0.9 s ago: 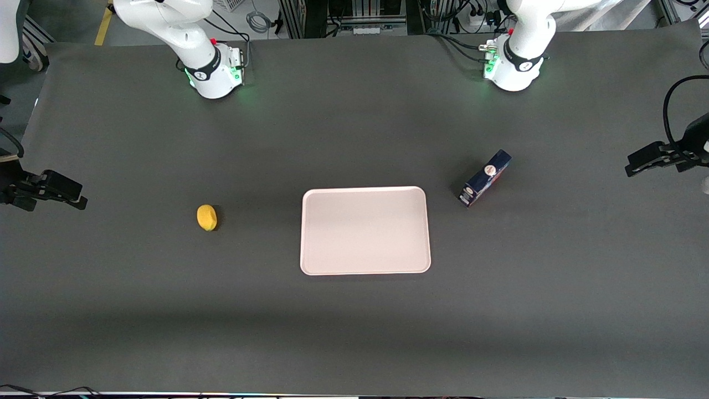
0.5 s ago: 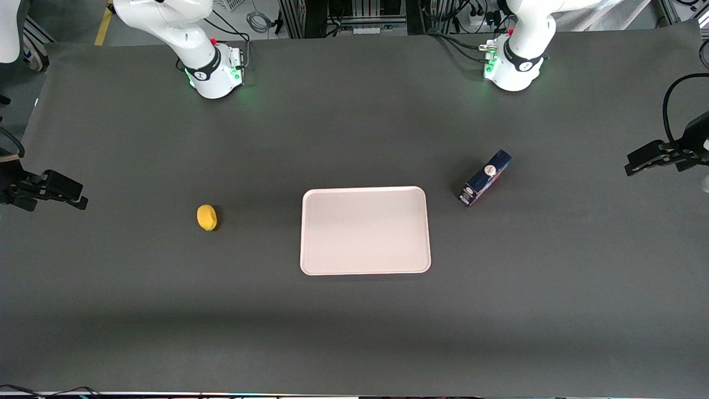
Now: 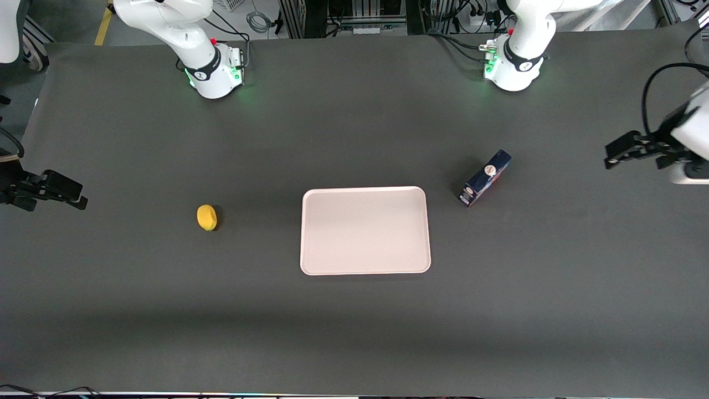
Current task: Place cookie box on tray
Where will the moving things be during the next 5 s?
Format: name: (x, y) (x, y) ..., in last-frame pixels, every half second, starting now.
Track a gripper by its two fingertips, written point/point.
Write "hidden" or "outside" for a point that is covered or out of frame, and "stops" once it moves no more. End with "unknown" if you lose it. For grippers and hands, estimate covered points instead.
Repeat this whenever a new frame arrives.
dark blue cookie box: (485, 178) (485, 178) (485, 178) (485, 178) (485, 178) (485, 178) (483, 181) (484, 181) (490, 178) (487, 176) (440, 179)
right gripper: (678, 176)/(705, 177) (587, 183)/(614, 190) (525, 175)/(547, 183) (485, 168)/(505, 177) (482, 171)/(501, 181) (478, 174)/(496, 184) (479, 178)/(492, 185) (480, 178)/(493, 185) (489, 176)/(501, 182) (487, 170)/(502, 176) (438, 174)/(453, 177)

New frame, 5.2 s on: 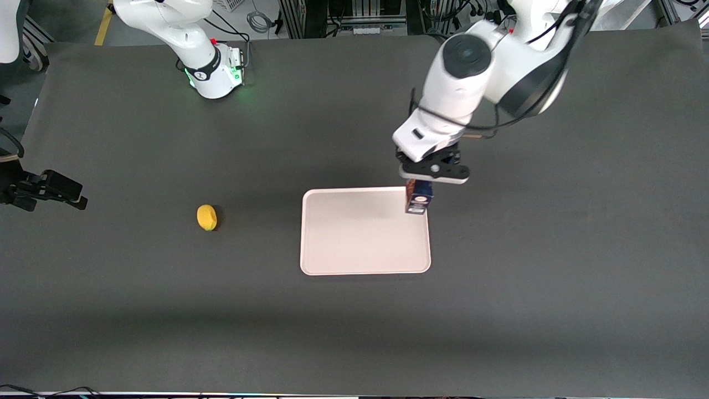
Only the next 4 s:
dark blue cookie box: (421, 181) (399, 202) (402, 215) stops
right gripper: (418, 175)/(433, 177) (392, 203)/(407, 204) (396, 216)/(410, 217) (396, 220)/(412, 221) (401, 222)/(423, 224) (434, 223)/(457, 225) (550, 227)/(576, 227) (654, 203)/(679, 201) (687, 166)/(708, 165)

